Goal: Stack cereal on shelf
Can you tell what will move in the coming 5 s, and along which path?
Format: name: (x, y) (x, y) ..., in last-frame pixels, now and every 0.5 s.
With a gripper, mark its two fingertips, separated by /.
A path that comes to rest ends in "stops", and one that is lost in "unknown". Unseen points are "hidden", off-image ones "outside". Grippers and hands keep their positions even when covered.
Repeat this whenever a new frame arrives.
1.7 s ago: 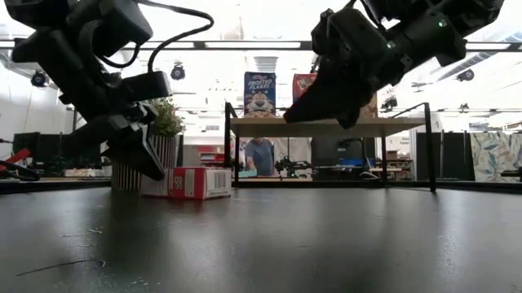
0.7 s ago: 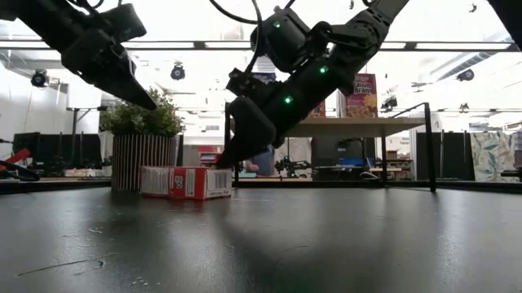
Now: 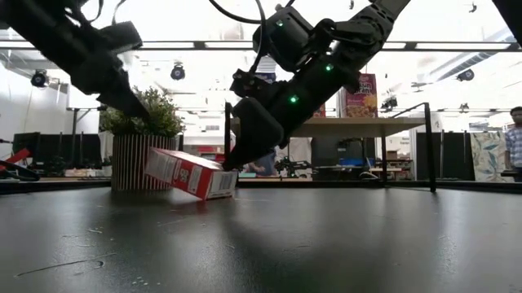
red Froot Loops cereal box: (191, 173) (193, 166) (196, 159) (197, 153) stops
left gripper: (146, 119)/(150, 116) (149, 138)/(153, 135) (152, 157)/(156, 154) (154, 164)/(158, 161) (155, 123)/(158, 119) (155, 81)/(158, 77) (165, 42)/(167, 29) (165, 83)/(195, 59) (166, 91)/(198, 74) (167, 100)/(201, 89) (174, 107)/(207, 100)
right gripper: (225, 170)/(222, 165) (231, 179)/(228, 174) (237, 188)/(233, 183) (241, 183)/(237, 178) (236, 123)/(232, 118) (231, 63)/(228, 58) (264, 92)/(261, 88) (267, 83)/(263, 79) (279, 72)/(276, 67) (292, 60)/(289, 56) (300, 55)/(298, 50)

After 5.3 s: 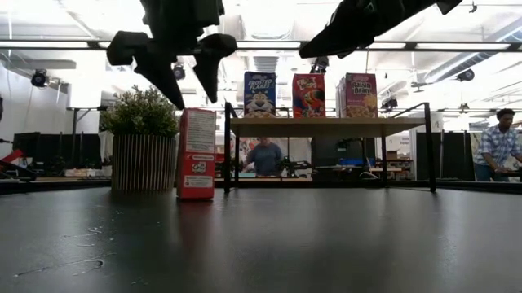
red Froot Loops cereal box: (197, 154) (200, 154) (200, 153) (200, 153) (199, 153) (200, 153) (200, 153) (199, 153) (199, 153) (198, 153) (239, 108)
left gripper: (183, 110)/(214, 103) (184, 126)/(216, 118) (190, 122)/(220, 116) (190, 124)/(218, 118) (192, 122)/(215, 118) (199, 115)/(217, 115) (197, 115)/(220, 115) (196, 117)/(218, 116) (195, 120)/(212, 119) (194, 123)/(206, 121) (232, 81)/(239, 79)
right gripper: (302, 58)/(299, 53) (302, 58)/(299, 53) (302, 59)/(299, 53) (303, 60)/(300, 54) (303, 60)/(300, 55) (304, 62)/(301, 56) (304, 63)/(302, 57) (305, 63)/(302, 58) (305, 64)/(303, 59) (306, 65)/(303, 60) (325, 48)/(322, 43)

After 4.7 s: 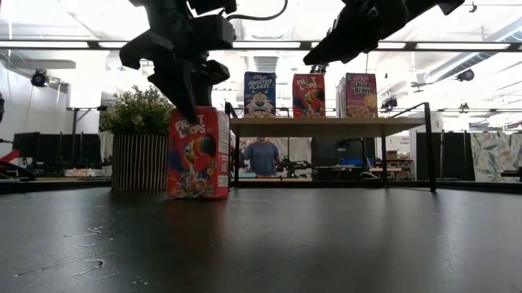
red Froot Loops cereal box: (198, 153) (267, 79) (307, 65) (309, 85) (313, 85) (322, 89) stops
left gripper: (194, 124)/(204, 122) (257, 53)/(263, 51) (299, 46)/(303, 43) (303, 68)/(308, 65) (308, 69)/(312, 67) (303, 65)/(311, 63) (296, 23)/(300, 17) (280, 24)/(285, 20) (299, 35)/(303, 30) (310, 56)/(314, 50) (313, 72)/(316, 67)
right gripper: (306, 65)/(303, 60) (337, 37)/(334, 32) (369, 24)/(365, 19) (371, 24)/(368, 18) (371, 24)/(368, 18) (370, 24)/(367, 18) (356, 41)/(352, 35) (343, 58)/(340, 53) (340, 47)/(337, 43) (338, 60)/(334, 56) (333, 71)/(330, 67)

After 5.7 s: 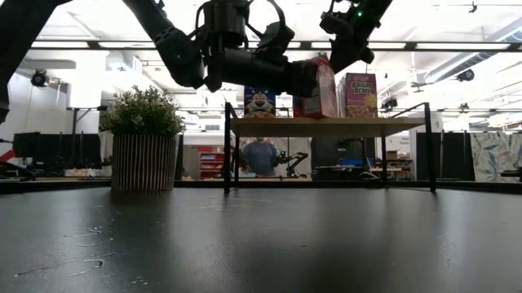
left gripper: (312, 90)/(314, 82) (308, 92)/(312, 85) (306, 90)/(309, 83) (304, 89)/(308, 82) (303, 90)/(306, 84) (301, 93)/(304, 85) (299, 91)/(302, 84) (293, 67)/(297, 61) (283, 53)/(287, 49) (277, 55)/(280, 50) (276, 55)/(279, 50)
right gripper: (331, 76)/(329, 72) (334, 77)/(331, 73) (334, 78)/(332, 75) (335, 80)/(332, 76) (336, 81)/(333, 77) (335, 79)/(332, 76) (338, 72)/(335, 69) (364, 53)/(361, 49) outside outside outside

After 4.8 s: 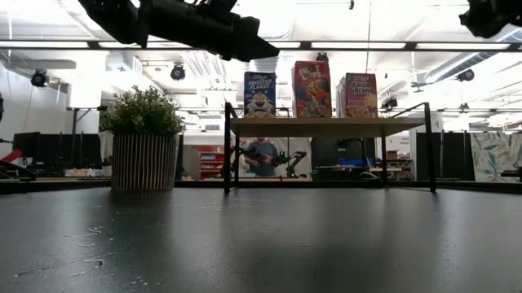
blue Frosted Flakes cereal box: hidden hidden hidden (369, 33) (271, 24) (262, 63) (260, 61) (262, 69) (269, 82) (277, 88) (277, 88)
left gripper: (277, 55)/(280, 50) (268, 23)/(271, 20) outside outside outside (210, 10)/(214, 5) (240, 80)/(242, 75) (250, 109)/(253, 105) (253, 109)/(256, 105) (254, 104)/(258, 100) (254, 98)/(257, 94)
right gripper: outside outside outside outside (282, 3)/(289, 1) (272, 45)/(277, 42) (269, 45)/(274, 42) (269, 52)/(274, 50) (268, 61)/(272, 59) (275, 60)/(277, 58) (297, 52)/(294, 50)

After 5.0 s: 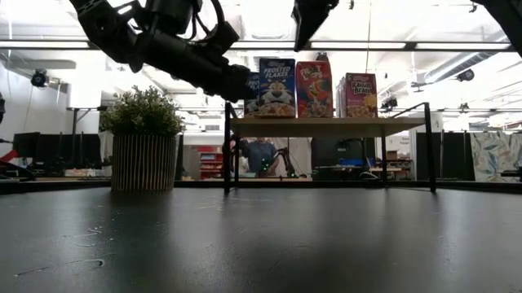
blue Frosted Flakes cereal box: (277, 88) (277, 88) (273, 88) (267, 89) (264, 88) (264, 88) (262, 89) stops
left gripper: (254, 98)/(257, 94) (253, 88)/(256, 84) (251, 85)/(255, 81) (250, 85)/(254, 81) (250, 78)/(252, 74) (244, 64)/(247, 60) (244, 66)/(248, 62) (245, 67)/(248, 63) (246, 66)/(249, 63) (247, 42)/(251, 38) (179, 17)/(184, 13)
right gripper: (297, 52)/(294, 50) (290, 58)/(286, 56) (277, 60)/(274, 57) (268, 61)/(264, 59) (266, 54)/(263, 51) (285, 59)/(281, 56) (283, 62)/(279, 59) (281, 65)/(277, 63) (279, 62)/(276, 60) (287, 43)/(284, 41) (292, 15)/(288, 12)

